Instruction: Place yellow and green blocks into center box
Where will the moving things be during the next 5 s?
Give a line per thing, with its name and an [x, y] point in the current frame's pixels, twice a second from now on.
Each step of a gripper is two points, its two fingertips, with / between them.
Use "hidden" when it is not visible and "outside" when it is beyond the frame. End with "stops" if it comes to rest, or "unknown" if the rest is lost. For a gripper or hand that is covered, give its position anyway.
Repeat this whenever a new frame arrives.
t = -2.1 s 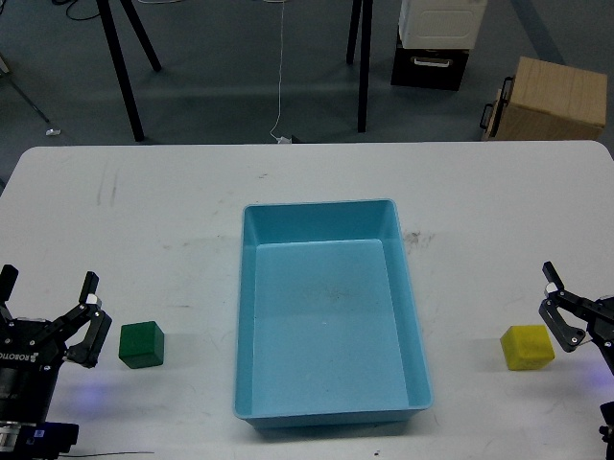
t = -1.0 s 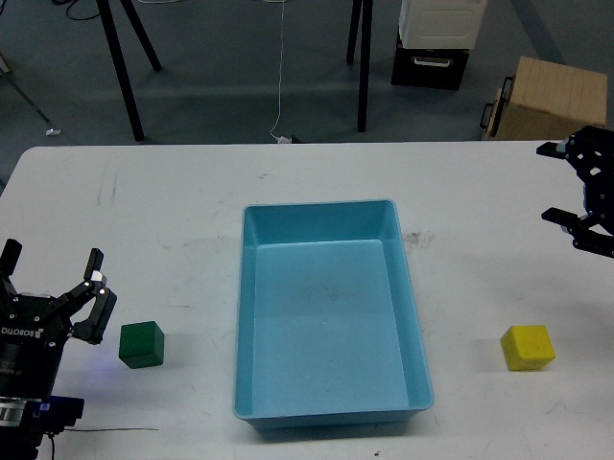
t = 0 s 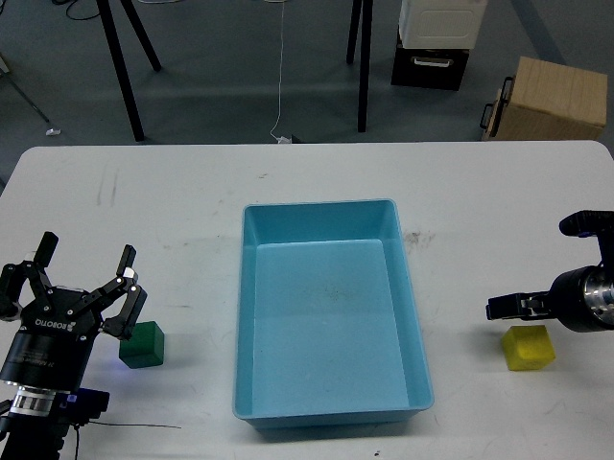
yellow block: [528, 348] [527, 348] [509, 323] [445, 280] [352, 316] [320, 334] stops
robot's left gripper: [59, 234]/[132, 249] [61, 239]/[132, 253] [62, 241]/[133, 254] [64, 241]/[135, 255] [65, 245]/[136, 259] [66, 246]/[136, 259] [66, 232]/[137, 247] [66, 225]/[137, 241] [49, 219]/[123, 233] outside/[29, 194] outside
robot's right gripper: [492, 306]/[545, 306] [485, 336]/[537, 336] [508, 342]/[512, 342] [405, 234]/[406, 234] [304, 313]/[347, 309] [286, 232]/[337, 241] outside/[388, 51] [605, 22]/[536, 61] outside/[557, 226] outside/[561, 249] outside/[560, 248]

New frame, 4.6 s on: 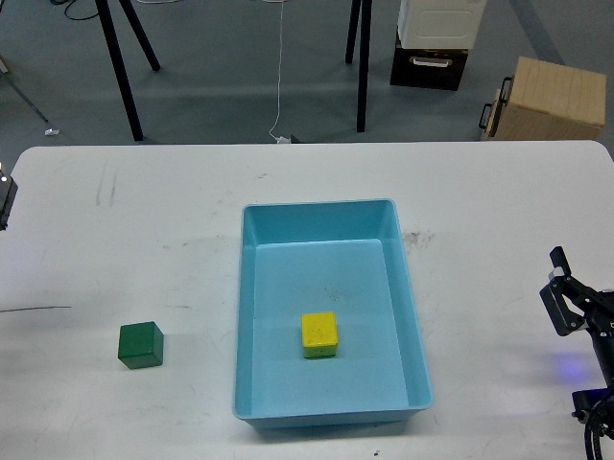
green block: [142, 345] [142, 345] [142, 345] [142, 345] [142, 345] [142, 345] [141, 345] [142, 318] [169, 278] [250, 292] [332, 306]
robot's left gripper: outside/[6, 161] outside [216, 82]/[191, 135] [155, 255]/[101, 256] [120, 321]/[66, 320] [153, 321]/[102, 319] [158, 334]/[108, 333] [132, 330]/[132, 330] [205, 193]/[205, 193] [347, 267]/[336, 264] [370, 284]/[319, 267]
robot's right gripper: outside/[561, 250] outside/[554, 240] [612, 230]/[545, 240] [606, 242]/[540, 252] [589, 240]/[524, 252] [587, 244]/[522, 257] [584, 245]/[520, 259] [585, 246]/[520, 260] [586, 244]/[521, 258] [595, 249]/[530, 262] [594, 251]/[529, 264]

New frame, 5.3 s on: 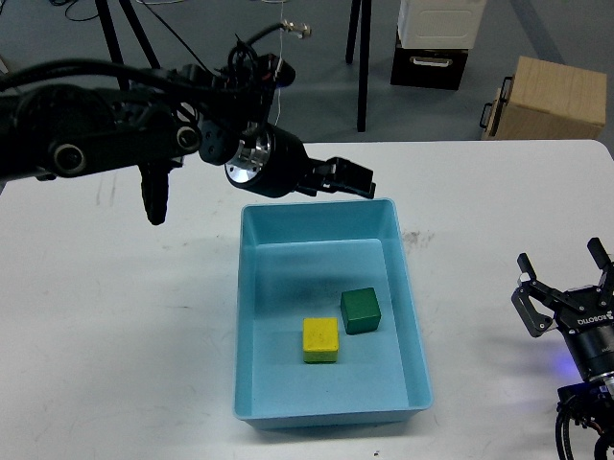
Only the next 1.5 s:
robot's left gripper: [363, 209]/[310, 204] outside outside/[56, 59] outside/[72, 224]
robot's right gripper: [592, 246]/[527, 259] [591, 214]/[526, 227] [598, 217]/[532, 230] [602, 248]/[534, 262]

